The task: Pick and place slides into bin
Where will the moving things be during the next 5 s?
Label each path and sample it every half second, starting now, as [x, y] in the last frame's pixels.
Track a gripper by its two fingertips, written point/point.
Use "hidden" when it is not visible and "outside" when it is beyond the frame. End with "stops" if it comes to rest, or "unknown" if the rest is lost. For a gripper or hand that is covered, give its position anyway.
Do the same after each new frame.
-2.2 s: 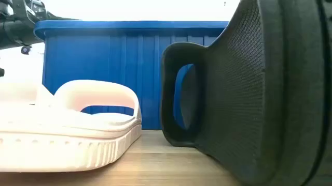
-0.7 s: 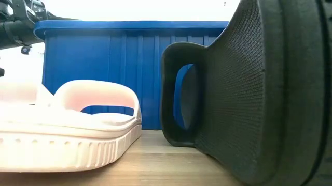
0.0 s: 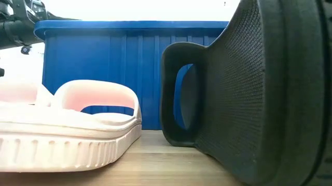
left gripper: outside outside [3, 53]/[0, 54] [6, 36]/[1, 38] [16, 26]/[8, 32] [22, 24]/[14, 30] [24, 25]/[16, 31] stops

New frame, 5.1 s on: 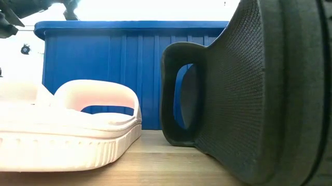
left gripper: [25, 26]/[17, 32] [25, 26]/[17, 32] [26, 27]/[18, 32] [27, 29]/[20, 33] [27, 29]/[19, 33] [18, 22]/[11, 29] [13, 19]/[6, 27] stops
right gripper: outside outside outside outside outside [210, 31]/[220, 32] [198, 48]/[210, 48] [189, 64]/[203, 64] [189, 71]/[204, 71] [189, 79]/[205, 79] [188, 75]/[206, 75]

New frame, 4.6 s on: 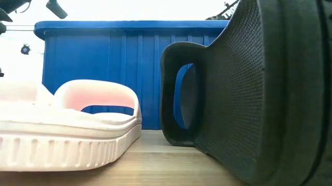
right gripper: [189, 80]/[205, 80] [188, 74]/[206, 74] [187, 67]/[208, 67] [189, 71]/[209, 71] [196, 75]/[216, 75] [202, 65]/[223, 65] outside outside outside outside outside

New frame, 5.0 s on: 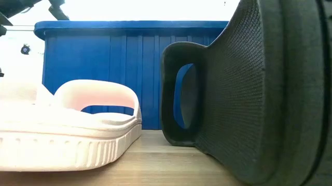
black slide: hidden hidden hidden hidden hidden [210, 2] [212, 7] [219, 19] hidden hidden hidden
right gripper: outside outside outside outside outside outside outside [226, 24]/[237, 24] [224, 54]/[236, 54] [223, 68]/[236, 68] [222, 68]/[239, 68]

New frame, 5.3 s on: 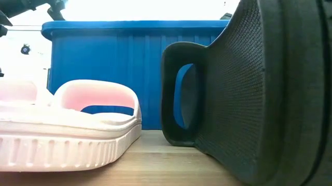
blue plastic bin: [163, 74] [166, 74] [169, 74] stops
black textured slide: [257, 96] [257, 96] [258, 96] [258, 96] [258, 96] [258, 96] [258, 96] [258, 96] [259, 96] [261, 96] [264, 96]
right gripper: [220, 67]/[241, 67] [223, 54]/[244, 54] [225, 41]/[246, 41] outside outside outside outside outside outside outside outside

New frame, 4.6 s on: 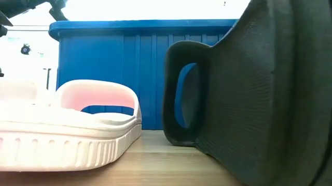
black slide: hidden hidden [254, 28] hidden hidden [175, 8] hidden hidden hidden hidden hidden
right gripper: outside outside outside outside outside outside [177, 36]/[188, 36] [171, 57]/[183, 57] [171, 65]/[184, 65] [170, 67]/[188, 67] [169, 70]/[192, 70]

